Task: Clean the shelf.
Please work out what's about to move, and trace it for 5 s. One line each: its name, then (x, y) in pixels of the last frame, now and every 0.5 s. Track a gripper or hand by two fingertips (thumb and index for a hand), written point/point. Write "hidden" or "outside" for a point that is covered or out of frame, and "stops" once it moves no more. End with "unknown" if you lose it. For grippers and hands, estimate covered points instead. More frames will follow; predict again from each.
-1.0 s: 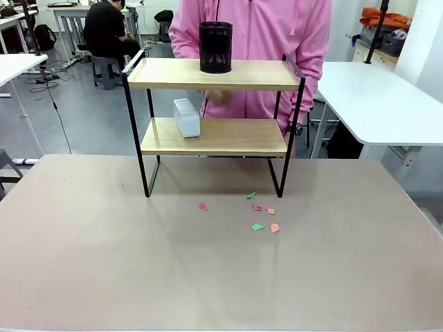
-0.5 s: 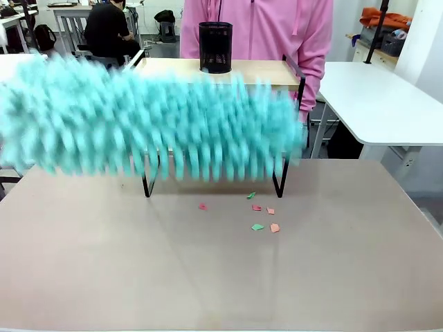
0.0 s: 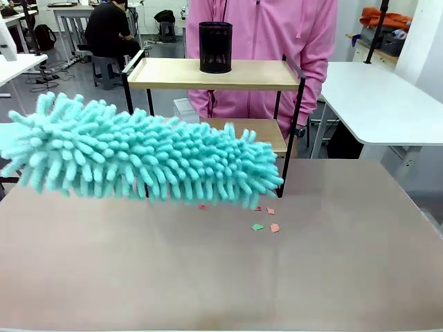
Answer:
turquoise microfiber duster: (125, 152) (182, 195) (193, 193) (196, 180) (199, 179) (199, 179) (201, 182) (204, 187) (277, 183) (348, 129) (419, 75)
robot's left gripper: outside (36, 176)/(40, 182) (61, 174)/(65, 181) (65, 162)/(68, 169) (68, 163)/(72, 171) (68, 163)/(72, 170) (70, 164)/(73, 170) (55, 132)/(76, 177) (25, 95)/(39, 139) outside (15, 76)/(31, 118)
robot's right gripper: outside (315, 166)/(318, 134) (279, 197)/(290, 165) (288, 209)/(308, 176) (290, 208)/(307, 182) (290, 209)/(299, 195) (292, 207)/(296, 201) (295, 211)/(299, 205) (353, 203)/(359, 196) outside outside

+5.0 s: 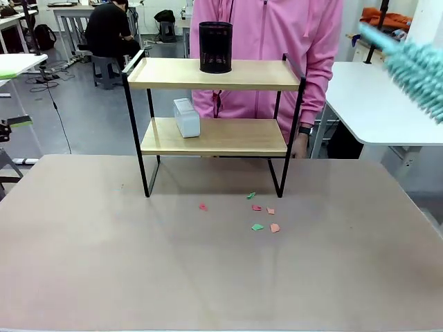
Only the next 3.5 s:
turquoise microfiber duster: (419, 75) (404, 147) (401, 155) (400, 154) (394, 148) (381, 112) (294, 30) (267, 16)
hand on the right: (292, 154)/(296, 163) (310, 135)/(305, 141) (347, 118)/(359, 130) (346, 117)/(357, 129) (342, 114)/(352, 125) (331, 103)/(337, 113) (283, 64)/(279, 70) (267, 56)/(261, 61)
robot's left gripper: (15, 76)/(31, 118) (3, 76)/(19, 118) (4, 76)/(20, 118) (4, 76)/(20, 118) (4, 76)/(20, 118) (4, 76)/(20, 118) (28, 83)/(44, 125) (109, 132)/(115, 169)
robot's right gripper: outside (427, 173)/(430, 167) (425, 180)/(427, 173) (419, 186)/(426, 167) (420, 192)/(434, 159) (411, 184)/(427, 148) (379, 184)/(390, 144) (316, 172)/(317, 132)

